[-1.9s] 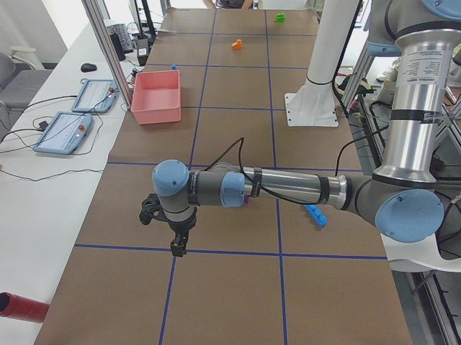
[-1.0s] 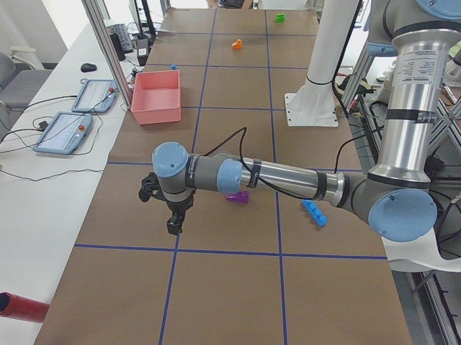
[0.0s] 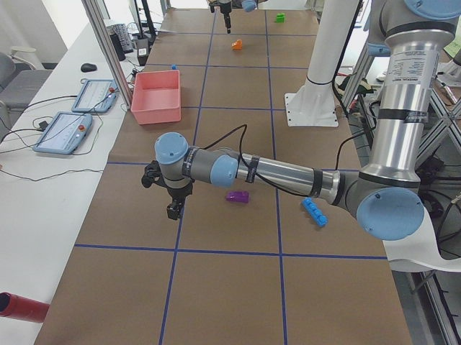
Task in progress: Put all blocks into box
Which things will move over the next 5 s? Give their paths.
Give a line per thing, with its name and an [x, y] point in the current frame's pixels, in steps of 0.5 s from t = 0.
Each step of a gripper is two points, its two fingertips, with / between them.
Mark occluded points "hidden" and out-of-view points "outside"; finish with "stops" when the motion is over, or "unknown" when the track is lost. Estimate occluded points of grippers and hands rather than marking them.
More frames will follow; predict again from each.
orange block: [237, 45] [237, 45] [237, 44] [232, 39] [227, 33] [214, 30] [195, 28] [178, 29] [169, 43] [161, 58] [161, 85]
purple block: [238, 197] [238, 197] [238, 197] [238, 197] [238, 197] [238, 197] [238, 197] [238, 195] [238, 184] [238, 173] [220, 137]
robot's left gripper: [178, 216]/[189, 195] [178, 215]/[188, 193] [177, 213]/[188, 192] [176, 210]/[186, 188] [188, 189]/[195, 170] [218, 192]/[222, 175] [229, 199]/[232, 184] [232, 204]/[235, 190] [239, 202]/[241, 194] [243, 184]/[244, 177] [219, 141]/[220, 135]
robot's right gripper: [230, 34]/[229, 27] [235, 44]/[233, 37] [238, 47]/[236, 41] [239, 48]/[238, 46] [232, 40]/[231, 38] [215, 26]/[215, 23] [194, 22]/[194, 20] [180, 32]/[181, 29] [171, 41]/[171, 39] [161, 60]/[162, 57] [156, 72]/[157, 67]

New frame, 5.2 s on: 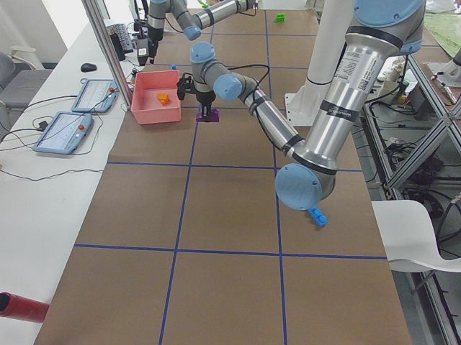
purple block: [207, 116] [179, 85] [163, 75] [154, 78] [153, 80] [155, 81] [158, 87] [163, 104] stops
small blue block: [174, 68] hidden hidden hidden hidden hidden hidden hidden hidden hidden [155, 69]
robot's left gripper: [207, 122]/[208, 116] [179, 83]/[179, 77] [156, 79]/[156, 73] [150, 82]/[150, 76] [155, 85]/[155, 80] [156, 86]/[156, 80] [157, 87]/[157, 82] [157, 88]/[157, 80] [155, 88]/[156, 74] [169, 98]/[172, 85] [205, 130]/[210, 116]
robot's right gripper: [154, 65]/[156, 58] [164, 48]/[164, 39] [176, 51]/[174, 43] [181, 63]/[178, 55] [179, 71]/[176, 62] [181, 75]/[178, 67] [179, 74]/[177, 68] [172, 66]/[171, 62] [161, 58]/[161, 55] [159, 63]/[159, 60] [159, 74]/[160, 70]

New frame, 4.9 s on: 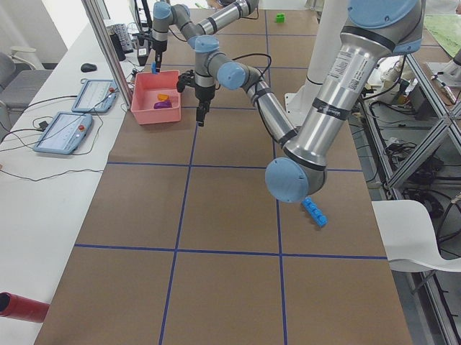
small blue block: [155, 68] [156, 76] [158, 83] [161, 88] stops
long blue block: [314, 211] [314, 211] [314, 211] [314, 211] [314, 211] [314, 211] [314, 211] [315, 211] [315, 211] [312, 192] [310, 174]
robot's left gripper: [201, 126]/[206, 113] [228, 155]/[235, 141] [253, 185]/[260, 169] [275, 191]/[282, 176] [286, 197]/[294, 183] [295, 206]/[303, 191] [305, 207]/[313, 193] [306, 214]/[314, 200] [311, 213]/[317, 201] [312, 202]/[314, 197] [310, 178]/[311, 173]
robot's right gripper: [159, 73]/[159, 69] [160, 78]/[160, 74] [158, 78]/[160, 69] [168, 67]/[170, 58] [196, 52]/[197, 42] [216, 41]/[215, 30] [223, 35]/[221, 25] [226, 31]/[223, 21] [226, 28]/[222, 18] [225, 24]/[222, 15] [229, 16]/[224, 6]

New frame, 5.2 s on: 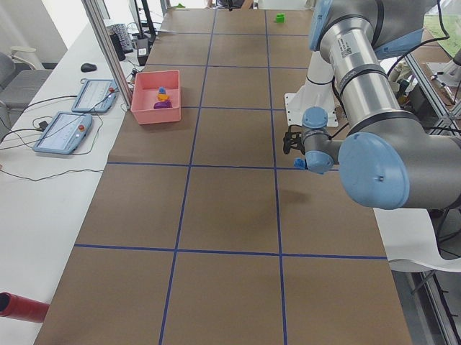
long blue block: [309, 166] [279, 141] [248, 115] [211, 92] [173, 71] [148, 59] [150, 69] [151, 78] [151, 87] [151, 95] [151, 103]
robot's left gripper: [307, 169]/[308, 163] [288, 150]/[288, 144] [248, 119]/[249, 113] [207, 87]/[206, 82] [166, 57]/[165, 52] [145, 63]/[145, 58] [151, 77]/[151, 72] [151, 81]/[151, 76] [152, 82]/[152, 69] [156, 80]/[156, 66] [166, 92]/[167, 79]
robot's right gripper: [232, 12]/[227, 3] [245, 13]/[240, 6] [258, 12]/[253, 6] [266, 11]/[262, 5] [270, 14]/[265, 8] [277, 18]/[272, 13] [281, 19]/[276, 15] [281, 20]/[277, 16] [278, 19]/[276, 17] [266, 13]/[264, 11] outside

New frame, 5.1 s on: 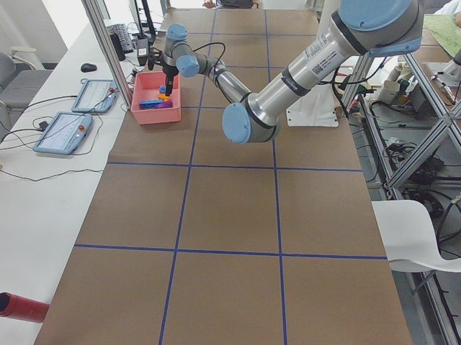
green block: hidden [200, 6] [182, 34] [165, 57] [156, 71] [149, 85] [148, 89] stops
robot's left gripper: [167, 96]/[168, 83] [167, 119]/[170, 105] [178, 154]/[183, 139] [194, 200]/[204, 184] [195, 226]/[205, 206] [191, 229]/[201, 209] [192, 232]/[201, 211] [196, 245]/[207, 221] [203, 252]/[212, 228] [202, 251]/[211, 226] [203, 245]/[211, 220]
robot's right gripper: outside [200, 7]/[199, 4] [178, 39]/[179, 36] [162, 59]/[163, 55] [154, 68]/[155, 65] [151, 60]/[152, 52] [168, 26]/[166, 17] [195, 8]/[192, 2] [223, 6]/outside [238, 6]/[237, 1] [239, 1]/outside

